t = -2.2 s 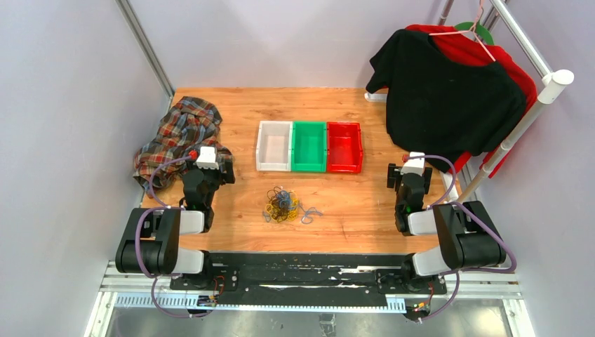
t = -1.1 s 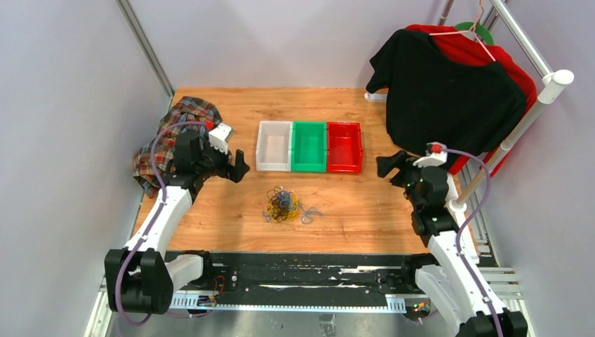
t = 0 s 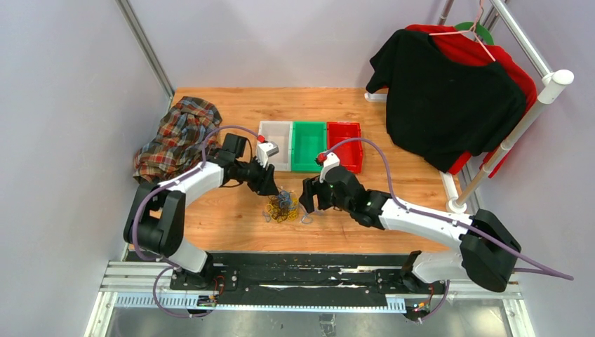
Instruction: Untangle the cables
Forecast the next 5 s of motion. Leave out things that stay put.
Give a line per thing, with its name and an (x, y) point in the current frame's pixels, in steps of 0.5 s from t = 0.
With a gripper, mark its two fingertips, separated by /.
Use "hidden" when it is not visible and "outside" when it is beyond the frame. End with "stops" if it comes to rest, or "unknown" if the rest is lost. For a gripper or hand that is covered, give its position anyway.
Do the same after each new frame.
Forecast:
thin dark brown cable: (279, 198) (279, 197) (275, 197) (271, 195) (269, 194) (270, 192) (277, 191) (280, 194) (274, 194) (271, 189) (268, 185)
bright blue cable: (284, 199) (284, 197) (279, 201) (273, 202) (272, 201) (270, 199) (273, 200) (278, 204) (276, 205) (274, 202) (271, 200)
robot's left gripper: (274, 188)/(279, 193) (276, 187)/(276, 187) (271, 182)/(271, 182) (269, 179)/(269, 179) (267, 179)/(267, 179) (266, 176)/(266, 176) (248, 163)/(263, 184) (262, 171)/(270, 188) (266, 180)/(266, 181) (264, 176)/(264, 176) (263, 170)/(263, 170)
robot's right gripper: (300, 199)/(319, 191) (299, 199)/(317, 189) (282, 192)/(298, 179) (268, 187)/(282, 174) (268, 183)/(277, 176) (267, 178)/(268, 177) (280, 170)/(281, 170) (269, 176)/(269, 176) (266, 183)/(266, 182) (264, 182)/(268, 177) (266, 178)/(271, 173)

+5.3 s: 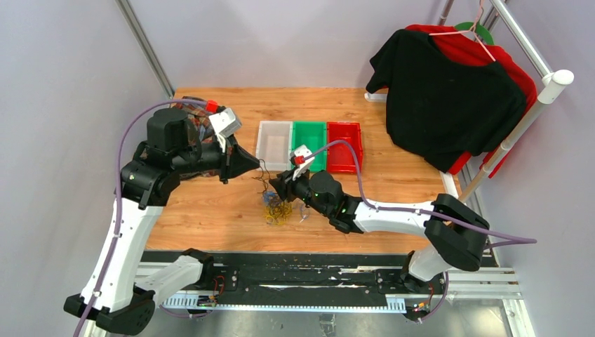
tangled cable bundle: (278, 208) (273, 209) (270, 210) (270, 211) (270, 211) (270, 213) (270, 215) (271, 218) stops
thin dark brown cable: (267, 182) (261, 170) (254, 158) (256, 168) (254, 170) (250, 172) (237, 159) (187, 130) (119, 108) (128, 98) (210, 101)
bright blue cable: (270, 198) (269, 200) (264, 198) (264, 200) (266, 201) (264, 201) (264, 209) (269, 210) (273, 210) stops
pale blue cable: (273, 202) (271, 203) (267, 204) (267, 205) (268, 205) (267, 206) (267, 211) (269, 214) (273, 215) stops
robot's left gripper: (260, 164)/(260, 164) (252, 141)/(252, 141) (239, 114)/(239, 114) (245, 132)/(245, 132) (243, 138)/(243, 138) (238, 132)/(238, 132) (211, 100)/(211, 100) (88, 4)/(88, 4) outside outside (177, 18)/(177, 18)
robot's right gripper: (269, 180)/(276, 176) (274, 189)/(281, 184) (281, 195)/(290, 189) (265, 181)/(283, 165) (253, 168)/(273, 154) (256, 180)/(272, 171) (263, 194)/(276, 188) (275, 207)/(287, 201) (278, 209)/(290, 203) (275, 202)/(295, 191) (245, 175)/(265, 158)

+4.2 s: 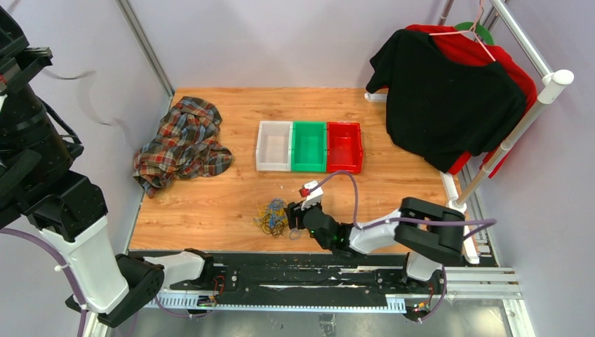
thin dark brown cable: (86, 97) (168, 99) (238, 103) (253, 109) (259, 94) (259, 98) (264, 112) (271, 128) (273, 143) (274, 151) (274, 153)
robot's left gripper: outside outside (219, 44)/(219, 44) (250, 50)/(250, 50) (248, 25)/(248, 25) (251, 31)/(251, 31) (268, 59)/(268, 59) (280, 86)/(280, 86) (282, 123)/(282, 123) (280, 135)/(280, 135) (270, 120)/(285, 135)
robot's right gripper: (285, 208)/(300, 202) (259, 194)/(279, 178) (255, 156)/(274, 142) (276, 141)/(292, 134) (282, 146)/(296, 140) (292, 151)/(305, 146) (301, 152)/(313, 148) (307, 154)/(319, 150) (314, 157)/(325, 154) stops

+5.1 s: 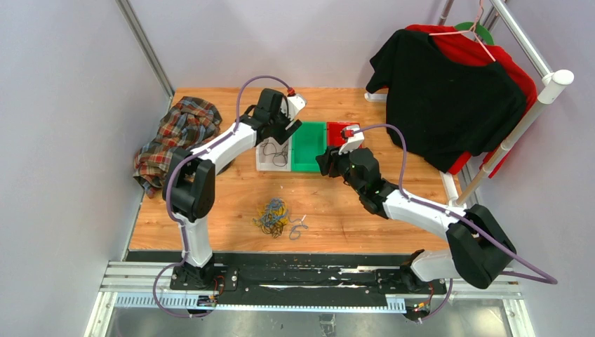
tangled cable bundle: (275, 219) (275, 219) (275, 219) (274, 217) (274, 209) (272, 205) (274, 204) (277, 203) stops
bright blue cable: (274, 209) (274, 209) (274, 209) (273, 203) (271, 195) (268, 192) (266, 182) (265, 171) (264, 166) (263, 163) (272, 185)
robot's left gripper: (270, 118)/(285, 134) (267, 142)/(279, 160) (273, 193)/(278, 204) (275, 198)/(275, 198) (271, 185)/(271, 185) (271, 182)/(271, 182) (272, 182)/(272, 182) (266, 155)/(266, 155) (260, 151)/(260, 151) (258, 144)/(258, 144) (247, 158)/(256, 174)
robot's right gripper: (317, 156)/(329, 154) (317, 155)/(328, 152) (316, 159)/(326, 157) (315, 160)/(324, 157) (283, 182)/(298, 170) (273, 184)/(287, 171) (265, 180)/(279, 170) (281, 190)/(293, 185) (281, 175)/(298, 163) (257, 186)/(268, 173) (269, 169)/(269, 168)

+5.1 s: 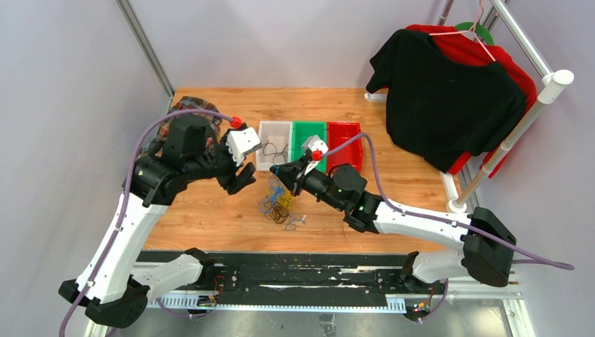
bright blue cable: (273, 190) (267, 189) (262, 188) (258, 187) (256, 185) (253, 180) (244, 153) (261, 143) (284, 142) (298, 142) (305, 149)
robot's left gripper: (246, 159)/(256, 179) (258, 160)/(270, 186) (262, 162)/(267, 169) (265, 172)/(267, 176) (266, 172)/(266, 172) (262, 164)/(262, 164) (246, 131)/(246, 131) (266, 121)/(266, 121) (300, 122)/(300, 122) (318, 125)/(318, 125) (309, 121)/(322, 134)
robot's right gripper: (270, 168)/(270, 168) (266, 170)/(266, 170) (262, 175)/(263, 175) (261, 176)/(262, 176) (255, 177)/(261, 170) (249, 174)/(256, 169) (278, 194)/(292, 186) (308, 165)/(326, 160) (348, 149)/(370, 150) (361, 148)/(383, 150) (359, 149)/(381, 151)

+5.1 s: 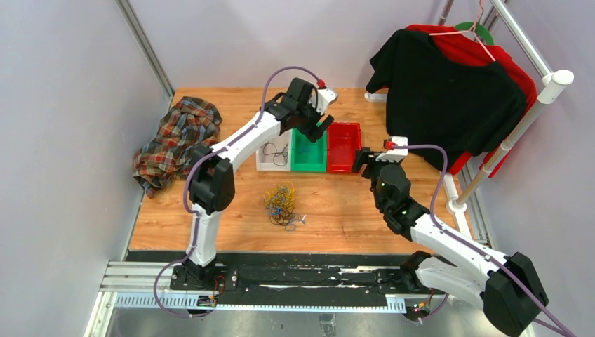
tangled cable bundle: (283, 205) (283, 205) (283, 206) (283, 206) (280, 202) (275, 212) (271, 218) (270, 215) (268, 208) (271, 208) (275, 209)
pale blue cable: (279, 209) (279, 209) (279, 209) (278, 208) (274, 196) (268, 197) (266, 198) (266, 171) (264, 140) (266, 126) (266, 127)
robot's left gripper: (307, 120)/(321, 135) (274, 159)/(284, 178) (272, 193)/(276, 203) (275, 198)/(275, 198) (271, 181)/(271, 181) (267, 181)/(267, 181) (268, 182)/(268, 182) (274, 143)/(274, 143) (263, 100)/(263, 100) (262, 97)/(262, 97) (261, 95)/(261, 95)
robot's right gripper: (358, 149)/(381, 151) (344, 152)/(366, 151) (330, 161)/(348, 157) (327, 164)/(341, 161) (294, 178)/(311, 168) (265, 187)/(282, 172) (262, 176)/(277, 165) (270, 184)/(283, 177) (284, 196)/(296, 191) (277, 183)/(296, 171) (260, 182)/(278, 166)

